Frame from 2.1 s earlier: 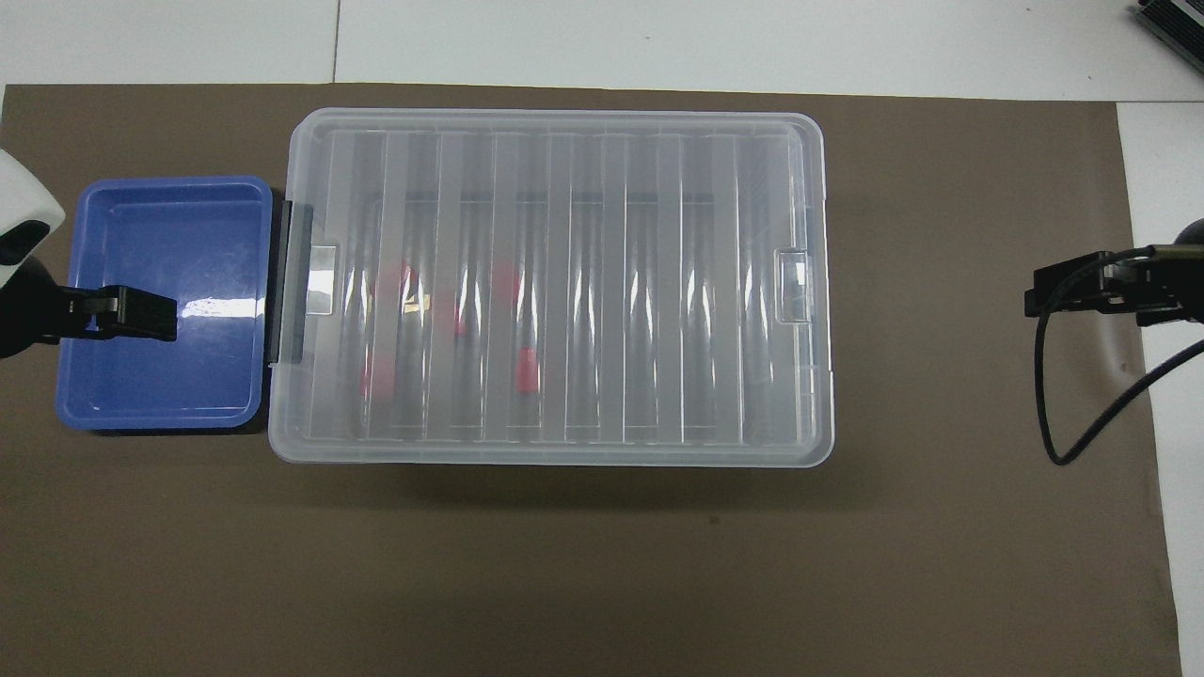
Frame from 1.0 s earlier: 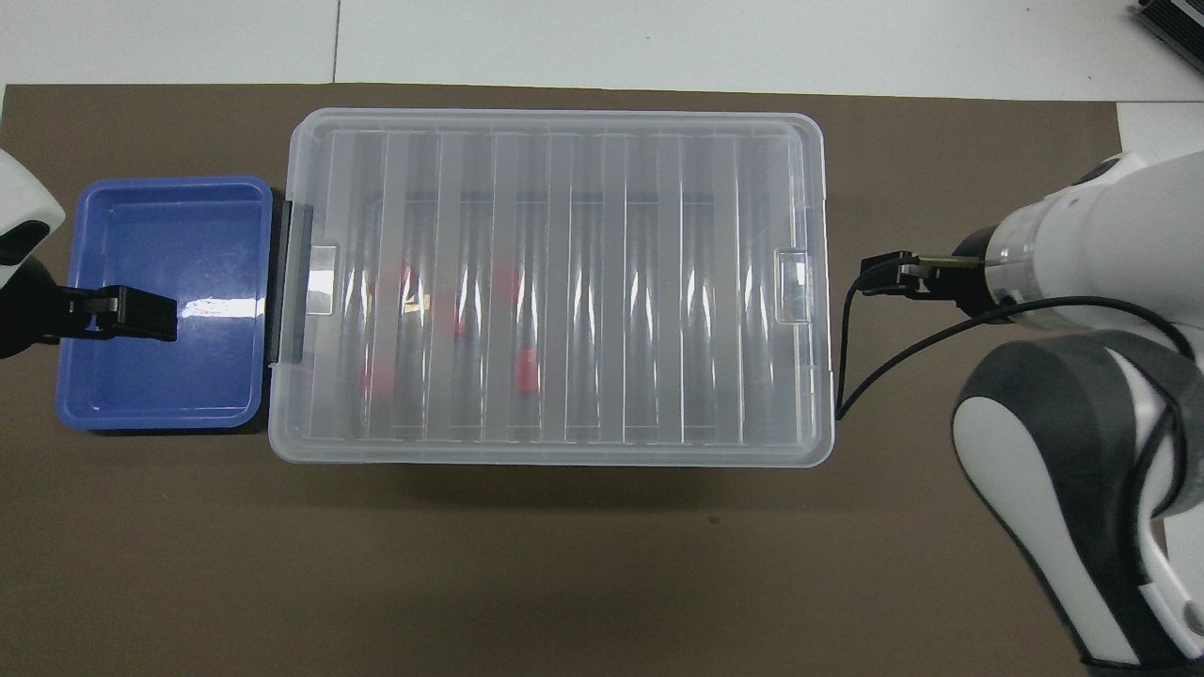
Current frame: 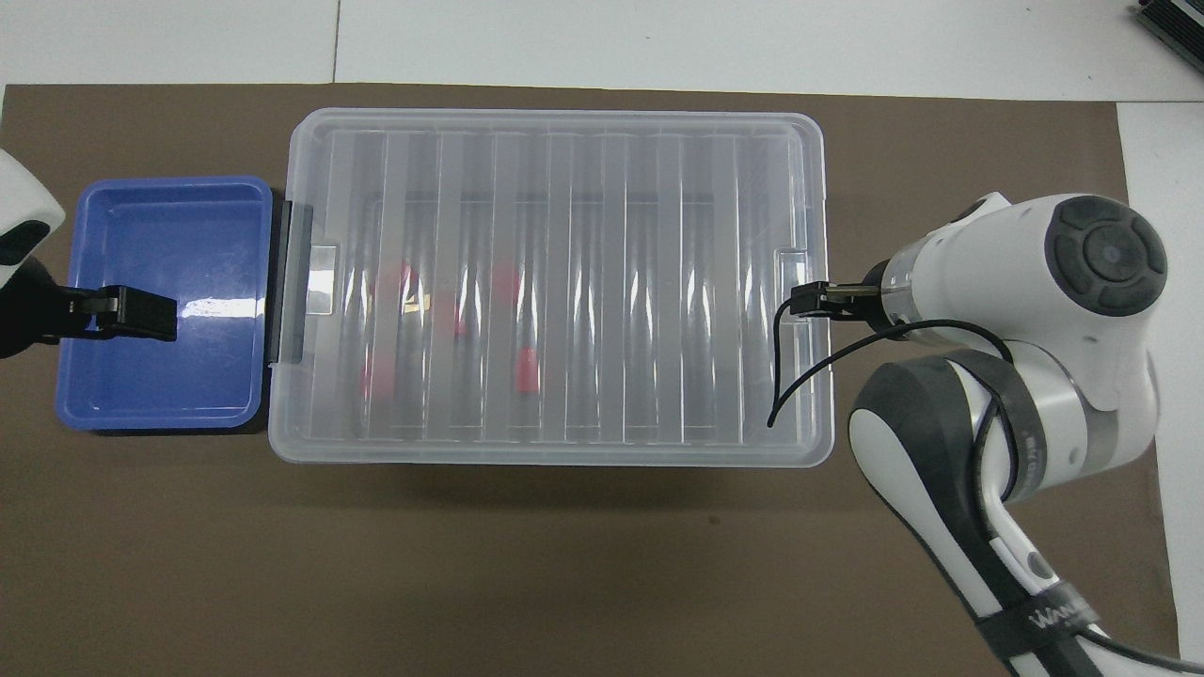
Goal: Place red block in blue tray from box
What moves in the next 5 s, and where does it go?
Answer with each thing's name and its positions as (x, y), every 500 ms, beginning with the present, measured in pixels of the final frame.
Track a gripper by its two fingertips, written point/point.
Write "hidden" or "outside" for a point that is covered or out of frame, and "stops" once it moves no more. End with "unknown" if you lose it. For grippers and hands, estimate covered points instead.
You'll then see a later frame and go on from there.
clear plastic box lid: (555, 286) (563, 286) (621, 286) (680, 287) (716, 288) (753, 289) (766, 290) stops
robot's left gripper: (162, 325)/(50, 329) (162, 325)/(50, 329) (162, 325)/(50, 329) (162, 325)/(50, 329) (165, 322)/(54, 326) (257, 276)/(162, 313) (426, 264)/(348, 291) (461, 294)/(393, 313) (479, 308)/(415, 325) (476, 307)/(418, 320) (458, 311)/(434, 316)
robot's right gripper: (881, 313)/(805, 308) (897, 310)/(821, 306) (973, 296)/(898, 303) (1011, 291)/(937, 308) (1046, 288)/(974, 314) (1076, 286)/(1006, 318) (1083, 288)/(1008, 315) (1034, 305)/(945, 303) (1072, 286)/(968, 270) (1076, 308)/(974, 289) (1091, 308)/(990, 286)

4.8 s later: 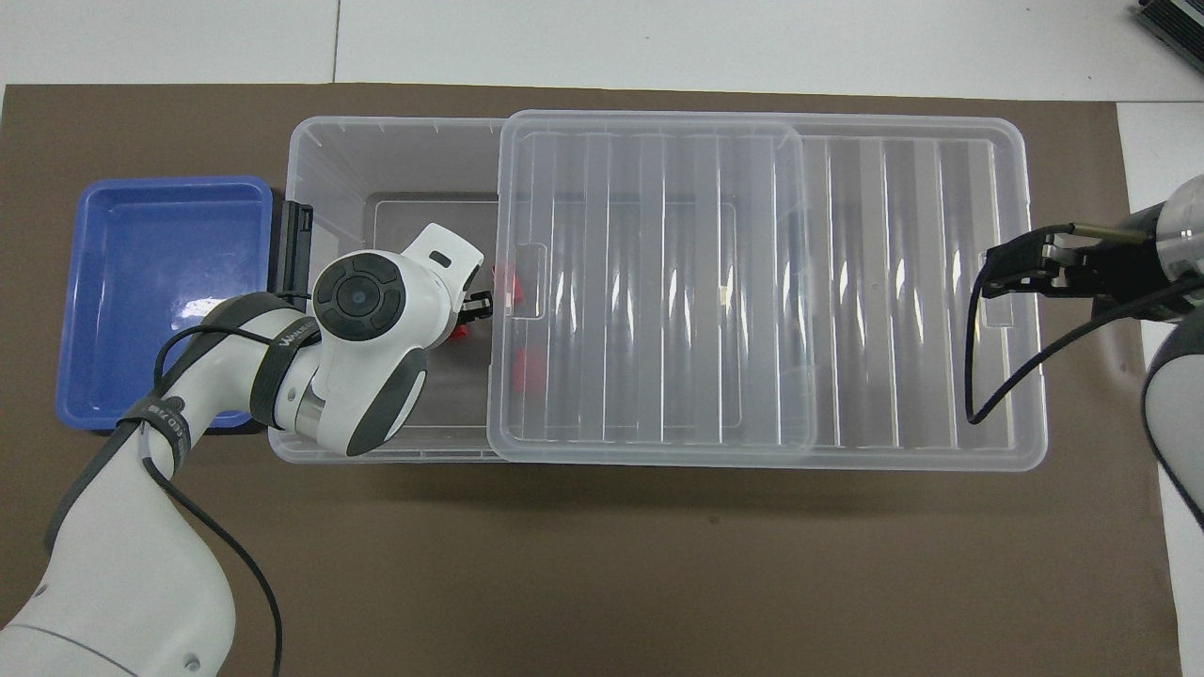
red block: (453, 318) (448, 318) (389, 309) (245, 297) (122, 293) (118, 299) (143, 307) (157, 308) stops
robot's left gripper: (466, 309)/(426, 318) (452, 310)/(428, 315) (391, 298)/(361, 304) (206, 278)/(170, 281) (107, 277)/(74, 276) (120, 296)/(90, 294) (157, 303)/(131, 303) (161, 305)/(136, 305) (169, 301)/(144, 301) (180, 301)/(116, 301) (119, 263)/(36, 260)

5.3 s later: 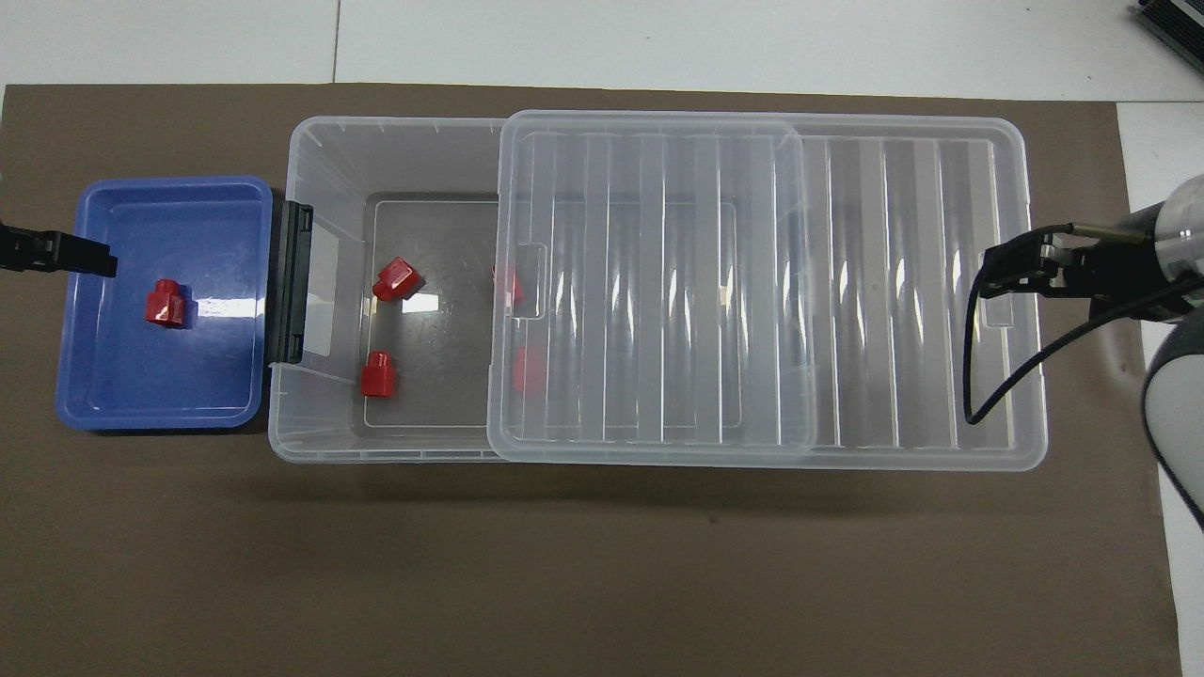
clear plastic box lid: (766, 290) (766, 290) (766, 290) (766, 290) (766, 290) (766, 290) (766, 290) (766, 290) (766, 290) (748, 289) (677, 287)
robot's left gripper: (65, 263)/outside (98, 277)/outside (84, 282)/outside (89, 282)/outside (87, 281)/outside (90, 280)/outside (104, 295)/outside stops
robot's right gripper: (1090, 308)/(988, 287) (1090, 308)/(988, 287) (1090, 308)/(988, 287) (1090, 308)/(988, 287) (1090, 308)/(988, 287) (1090, 308)/(988, 287) (1091, 307)/(993, 286) (1121, 262)/(1087, 249) (1100, 258)/(1099, 258) (1024, 247)/(1023, 247) (928, 249)/(928, 248)

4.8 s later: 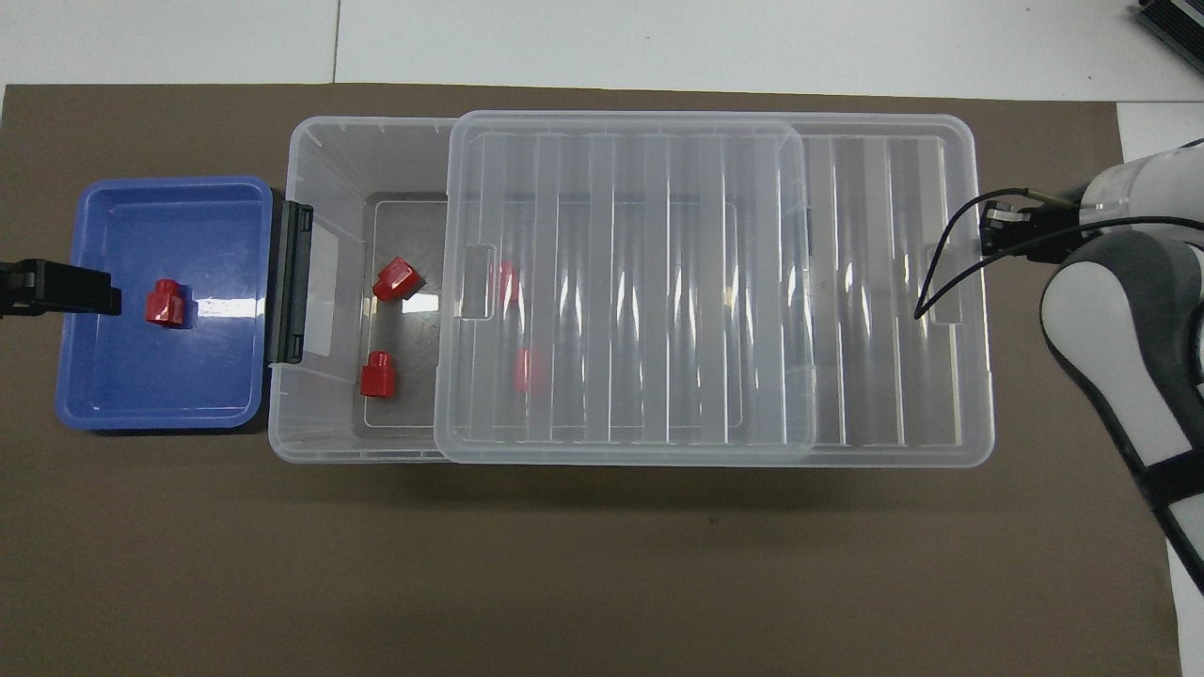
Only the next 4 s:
clear plastic box lid: (713, 288) (601, 286) (574, 286) (560, 286) stops
robot's right gripper: (961, 247)/(960, 247) (871, 255)/(870, 255) (841, 260)/(841, 260) (829, 263)/(829, 263) (870, 261)/(869, 261) (1016, 284)/(963, 273) (1133, 302)/(1028, 280) (1153, 323)/(1050, 296) (1156, 316)/(1048, 295)

